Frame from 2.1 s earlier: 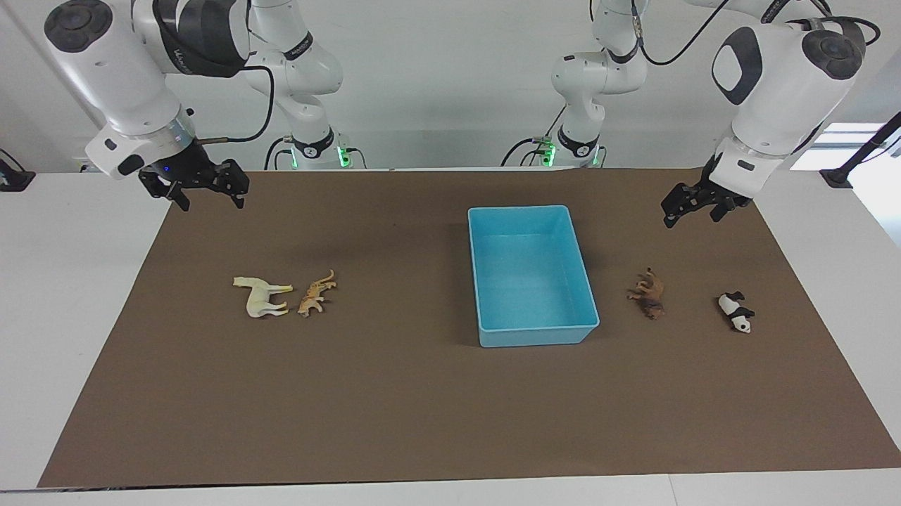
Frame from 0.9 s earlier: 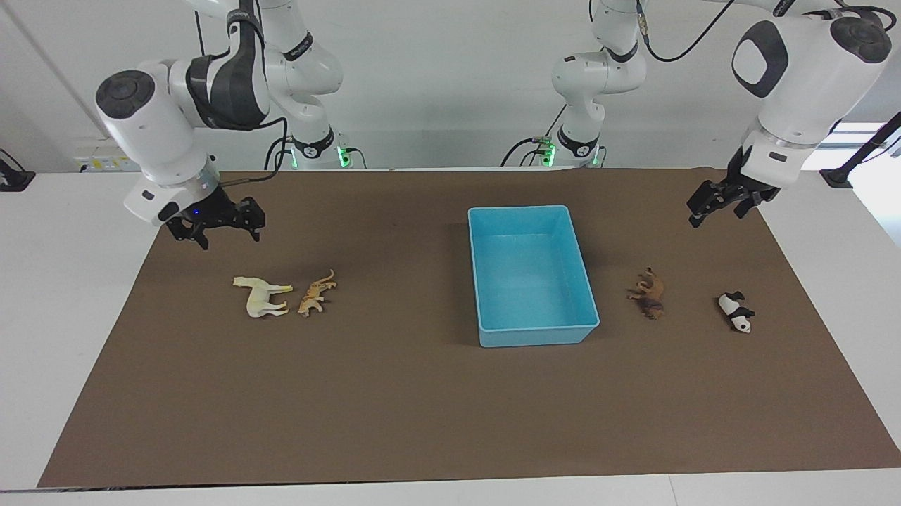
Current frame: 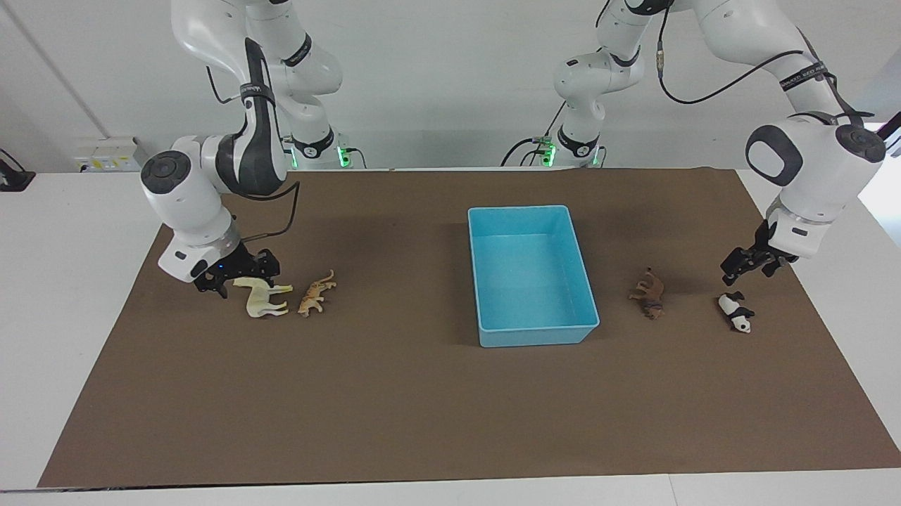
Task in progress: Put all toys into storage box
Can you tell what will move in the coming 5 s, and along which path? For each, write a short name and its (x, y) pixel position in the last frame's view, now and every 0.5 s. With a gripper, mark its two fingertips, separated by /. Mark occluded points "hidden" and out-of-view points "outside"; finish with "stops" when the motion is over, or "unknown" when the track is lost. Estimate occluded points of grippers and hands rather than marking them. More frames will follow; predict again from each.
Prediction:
cream toy llama: (260, 297) (260, 297) (260, 297) (256, 299) (277, 298) (372, 290) (470, 281) (529, 295) (556, 284) (546, 284) (546, 284)
toy panda: (736, 312) (736, 312) (736, 312) (740, 311) (742, 302) (717, 279) (678, 258) (677, 254) (648, 254) (545, 262) (492, 281)
robot's left gripper: (729, 293)/(764, 284) (720, 308)/(753, 300) (716, 309)/(750, 302) (719, 310)/(739, 305) (728, 305)/(739, 303) (696, 279)/(705, 276) (652, 254)/(660, 250) (651, 254)/(658, 250) (589, 260)/(597, 256) (534, 260)/(551, 251) (559, 264)/(590, 248)
robot's right gripper: (232, 298)/(274, 289) (233, 297)/(273, 289) (242, 300)/(272, 296) (248, 301)/(265, 299) (244, 295)/(263, 292) (372, 285)/(391, 285) (472, 273)/(489, 275) (515, 271)/(536, 277) (460, 278)/(493, 289) (324, 306)/(365, 309) (288, 302)/(326, 307)

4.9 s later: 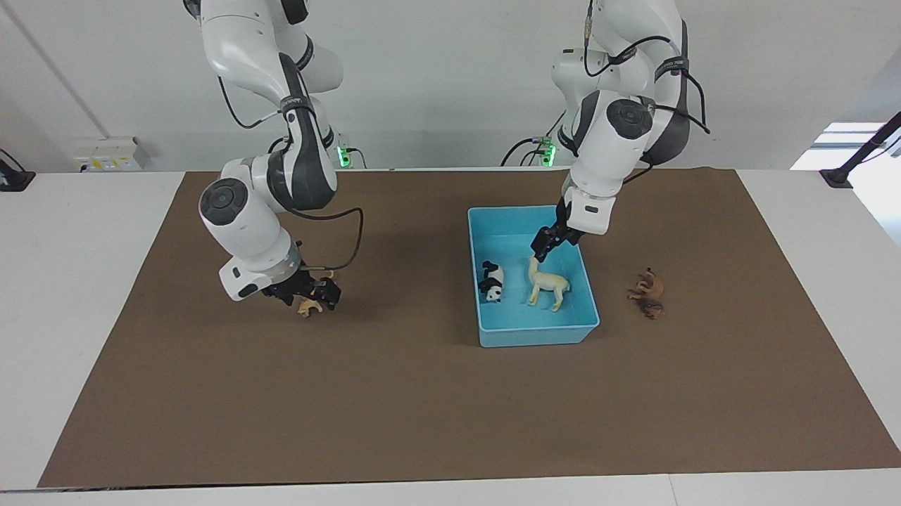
orange toy tiger: (315, 294) (315, 294) (315, 294) (315, 294) (309, 296) (312, 293) (397, 282) (511, 275) (546, 314) stops
brown toy lion: (649, 294) (649, 294) (649, 294) (649, 294) (649, 294) (649, 294) (649, 294) (651, 297) (652, 296) (629, 292) (556, 290)
robot's left gripper: (542, 260)/(571, 244) (659, 271)/(694, 260) (652, 281)/(689, 277) (642, 283)/(678, 280) (633, 286)/(669, 283) (632, 290)/(668, 288) (628, 293)/(663, 291) (639, 296)/(655, 294) (645, 294)/(662, 292) (613, 288)/(629, 283) (536, 283)/(552, 275)
robot's right gripper: (292, 303)/(331, 307) (284, 301)/(320, 306) (289, 298)/(325, 303) (294, 299)/(328, 303) (304, 301)/(320, 302) (304, 294)/(316, 295) (413, 281)/(424, 283) (516, 270)/(526, 271) (515, 257)/(548, 264) (434, 255)/(472, 262) (297, 249)/(340, 254)

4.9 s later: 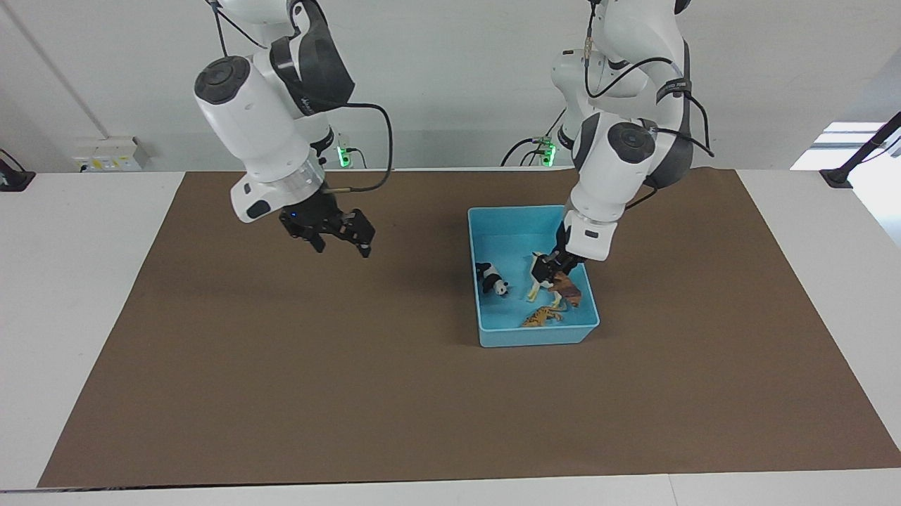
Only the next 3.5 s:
brown toy lion: (563, 288) (527, 296) (512, 299) stops
robot's left gripper: (549, 284)/(564, 276) (530, 280)/(559, 265) (631, 228)/(665, 214) (656, 204)/(698, 199) (657, 213)/(700, 210) (650, 214)/(693, 212) stops
robot's right gripper: (325, 250)/(367, 254) (236, 246)/(282, 251) (221, 233)/(267, 235) (213, 219)/(261, 221) (209, 220)/(257, 222) stops

